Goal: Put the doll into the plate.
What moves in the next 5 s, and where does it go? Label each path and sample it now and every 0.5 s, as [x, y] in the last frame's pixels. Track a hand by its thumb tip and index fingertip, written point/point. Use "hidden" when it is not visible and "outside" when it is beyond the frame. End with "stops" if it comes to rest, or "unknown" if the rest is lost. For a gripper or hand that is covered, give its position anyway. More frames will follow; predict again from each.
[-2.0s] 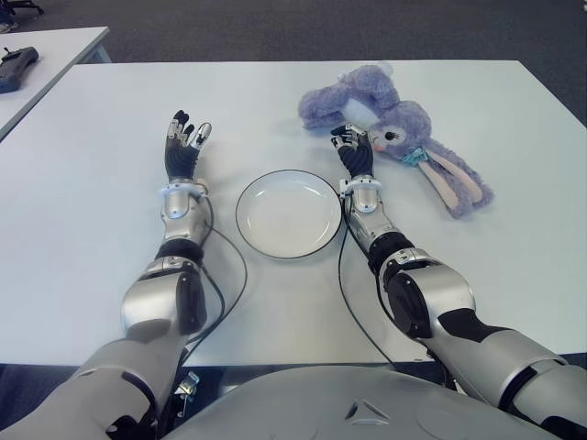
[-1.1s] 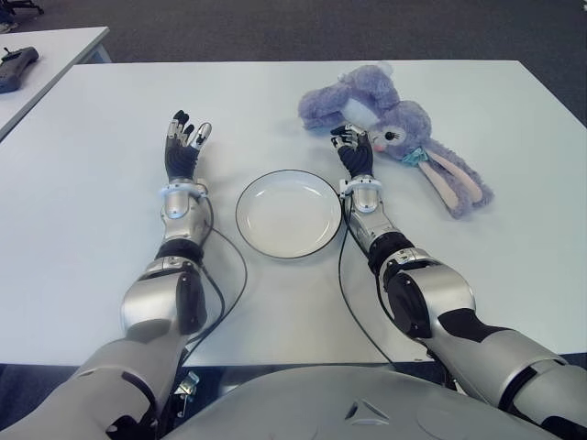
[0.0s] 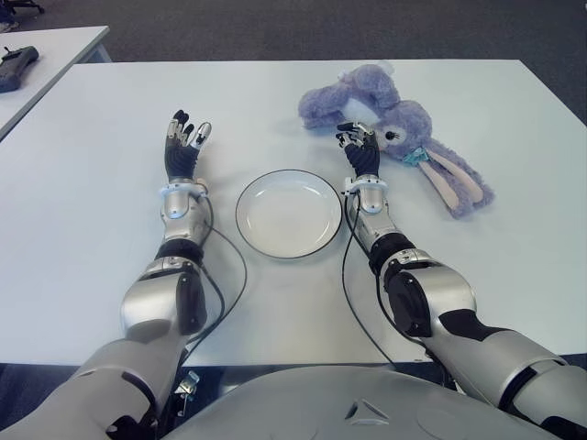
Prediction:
purple plush rabbit doll: [394, 133] [394, 133] [394, 133] [394, 133] [394, 133] [395, 133] [397, 132] [399, 132] [403, 130] [407, 125] [411, 121]
right robot hand: [338, 136]/[338, 127] [341, 130]/[340, 121] [344, 124]/[342, 113] [345, 115]/[342, 102] [341, 93]/[338, 78] [335, 80]/[337, 58] [323, 79]/[339, 47] [311, 79]/[341, 36] [314, 87]/[346, 35] [327, 100]/[353, 43] [346, 104]/[366, 46]

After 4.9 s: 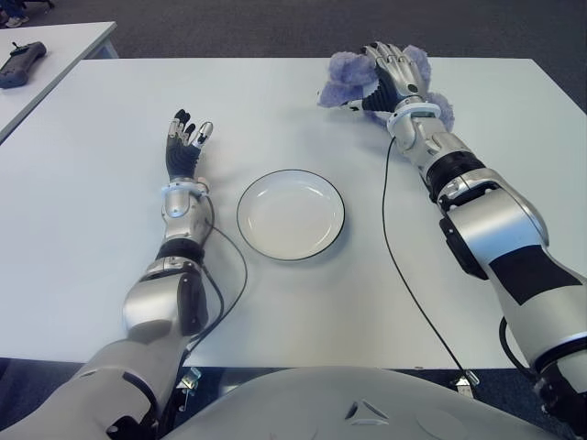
purple plush rabbit doll: [411, 121] [411, 122] [403, 130] [401, 132] [401, 132] [401, 132] [402, 133] [400, 133] [395, 132] [387, 133] [387, 136]
right robot hand: [342, 106]/[362, 49] [363, 93]/[381, 31] [370, 91]/[388, 26] [372, 94]/[389, 29] [373, 96]/[390, 32] [377, 99]/[393, 36] [379, 114]/[397, 61] [371, 128]/[394, 82] [361, 130]/[388, 90] [357, 126]/[378, 94] [367, 119]/[379, 98]

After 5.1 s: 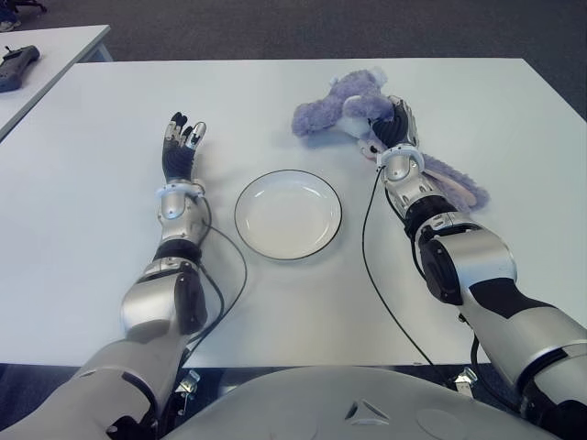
purple plush rabbit doll: [388, 137] [393, 134] [393, 133] [399, 130] [401, 124] [389, 107] [371, 93] [347, 91] [316, 95] [297, 115] [278, 134]
right robot hand: [370, 117]/[380, 99] [380, 114]/[393, 97] [384, 112]/[397, 95] [393, 109]/[408, 92] [398, 102]/[414, 85] [391, 89]/[406, 66] [377, 82]/[390, 52] [358, 81]/[367, 46] [336, 83]/[337, 44] [320, 96]/[311, 60] [304, 108]/[285, 76]

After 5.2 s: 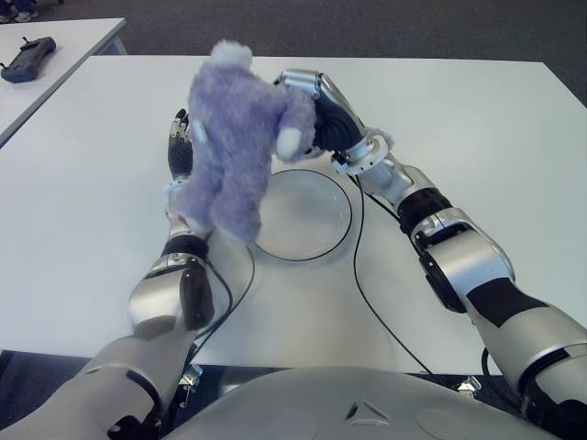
purple plush rabbit doll: [271, 142] [286, 164] [301, 186] [306, 188] [303, 182] [298, 181] [296, 180] [293, 179] [292, 178] [293, 181] [295, 183]
white plate with dark rim: [297, 214] [297, 215] [297, 215] [296, 208] [292, 200] [288, 197] stops
right robot hand: [298, 113]/[275, 82] [304, 138]/[283, 112] [310, 162]/[290, 141] [309, 169]/[292, 149] [303, 165]/[288, 147] [295, 163]/[283, 147] [291, 161]/[279, 146] [287, 160]/[275, 144] [286, 161]/[273, 143] [288, 170]/[275, 148] [293, 181]/[281, 154]

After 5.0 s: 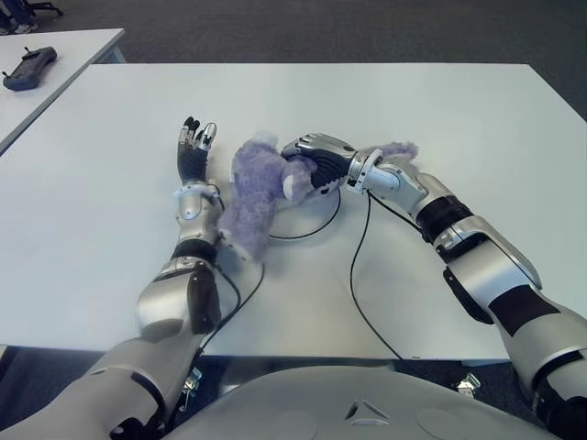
purple plush rabbit doll: [295, 183] [296, 183] [296, 183] [297, 183] [298, 183] [324, 194] [350, 204] [359, 208] [356, 207] [354, 204] [354, 201]
white plate with dark rim: [288, 194] [288, 194] [288, 194] [289, 194] [290, 194] [317, 206] [345, 217] [353, 222] stops
right robot hand: [293, 181]/[281, 154] [291, 185]/[280, 147] [289, 188]/[278, 140] [288, 191]/[277, 139] [288, 193]/[278, 138] [322, 192]/[302, 143] [356, 192]/[327, 147] [362, 194]/[330, 151] [361, 196]/[328, 152] [359, 192]/[327, 149] [360, 187]/[327, 145]

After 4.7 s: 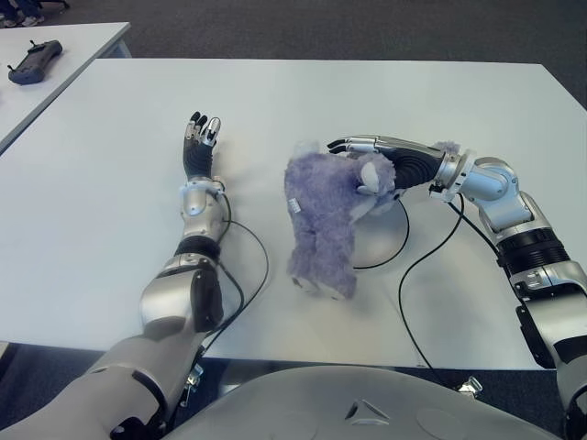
right robot hand: [358, 189]/[327, 147] [361, 185]/[326, 144] [366, 182]/[325, 142] [369, 174]/[321, 134] [382, 155]/[327, 126] [407, 131]/[336, 122] [432, 107]/[348, 115] [456, 88]/[361, 105] [467, 74]/[371, 82] [470, 58]/[384, 53] [463, 57]/[388, 53]

